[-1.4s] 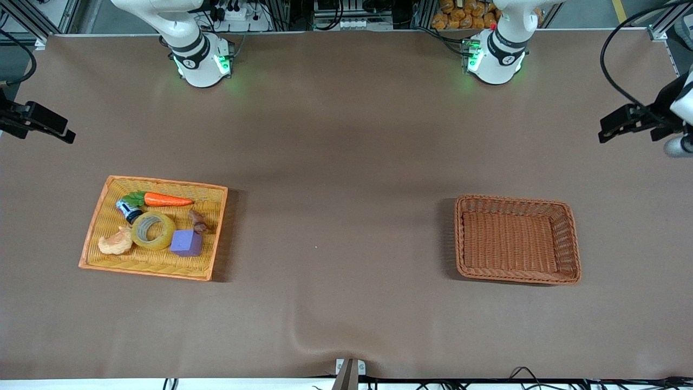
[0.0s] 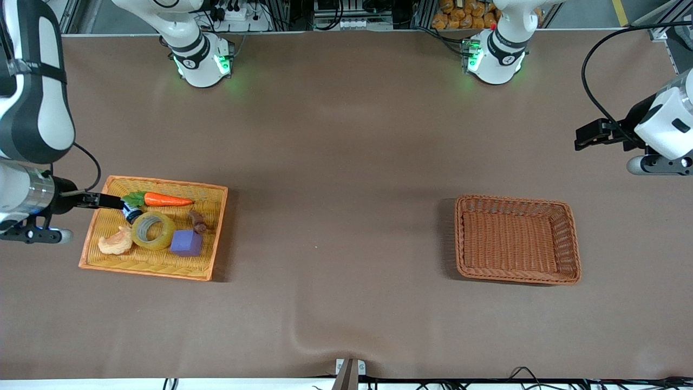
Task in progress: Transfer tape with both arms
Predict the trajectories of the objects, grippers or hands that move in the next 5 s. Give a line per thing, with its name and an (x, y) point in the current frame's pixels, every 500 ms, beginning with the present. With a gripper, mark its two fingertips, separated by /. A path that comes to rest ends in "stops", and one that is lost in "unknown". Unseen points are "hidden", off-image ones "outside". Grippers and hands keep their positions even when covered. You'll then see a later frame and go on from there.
yellow tape roll: (153, 231) (153, 231) (153, 231) (153, 231) (153, 231) (153, 231) (144, 230) (154, 227) (221, 218) (287, 213) (342, 210)
croissant: (116, 242) (116, 242) hidden hidden hidden hidden hidden (121, 256) stops
robot's left gripper: (577, 147)/(622, 147) (580, 147)/(624, 147) (579, 149)/(623, 149) (575, 152)/(619, 151) (527, 173)/(569, 171) (445, 186)/(484, 184) (397, 192)/(433, 189) (389, 191)/(425, 187) (403, 195)/(439, 189) (471, 200)/(510, 195) (469, 197)/(508, 193)
robot's right gripper: (86, 203)/(121, 205) (97, 221)/(129, 221) (125, 235)/(154, 234) (138, 228)/(166, 227) (147, 229)/(175, 227) (156, 228)/(172, 226) (150, 231)/(157, 230) (157, 219)/(165, 217) (236, 205)/(244, 205) (297, 210)/(305, 211) (358, 208)/(364, 211)

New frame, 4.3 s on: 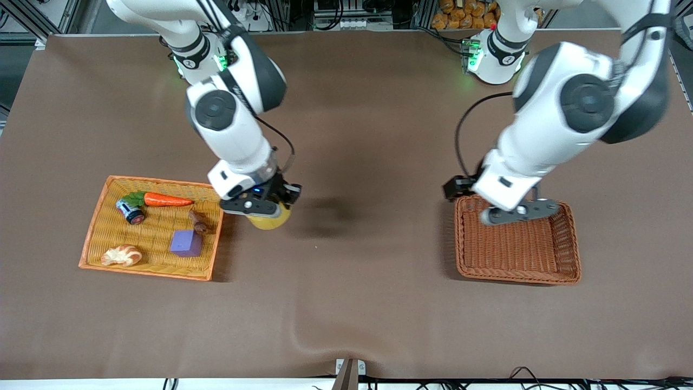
yellow tape roll: (267, 211) (322, 212) (357, 209) (360, 210) (360, 210) (360, 210) (360, 210) (361, 210) (363, 209) (370, 213) (436, 225)
robot's left gripper: (448, 198)/(486, 192) (470, 197)/(509, 194) (469, 197)/(508, 193) (464, 194)/(502, 191) (433, 186)/(470, 184) (371, 184)/(405, 184) (359, 207)/(390, 206) (361, 207)/(389, 207) (369, 207)/(387, 208) (377, 211)/(384, 211) (445, 221)/(453, 220)
robot's right gripper: (277, 205)/(285, 206) (338, 212)/(345, 215) (367, 209)/(374, 211) (361, 214)/(376, 220) (313, 234)/(343, 246) (228, 249)/(261, 256) (157, 231)/(194, 233) (88, 195)/(128, 196) (14, 163)/(58, 165) (20, 151)/(64, 151) (20, 150)/(64, 151)

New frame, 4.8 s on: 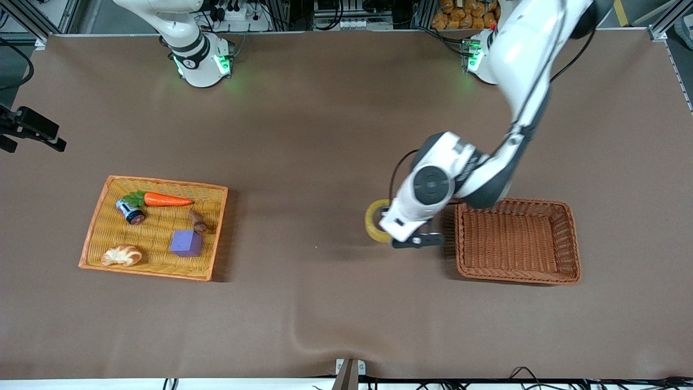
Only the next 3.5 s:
yellow tape roll: (384, 221) (492, 230) (503, 234) (509, 236) (515, 239) stops
robot's left gripper: (401, 219)/(408, 218) (507, 228)/(515, 228) (537, 232)/(544, 232) (527, 237)/(537, 236) (553, 249)/(587, 246) (595, 200)/(642, 198) (615, 159)/(662, 154) (616, 138)/(663, 133)
robot's right gripper: (18, 149)/(63, 148) (42, 150)/(84, 153) (49, 144)/(91, 147) (52, 144)/(94, 147) (57, 143)/(100, 144) (54, 141)/(97, 141) (52, 140)/(95, 140) (48, 141)/(91, 143)

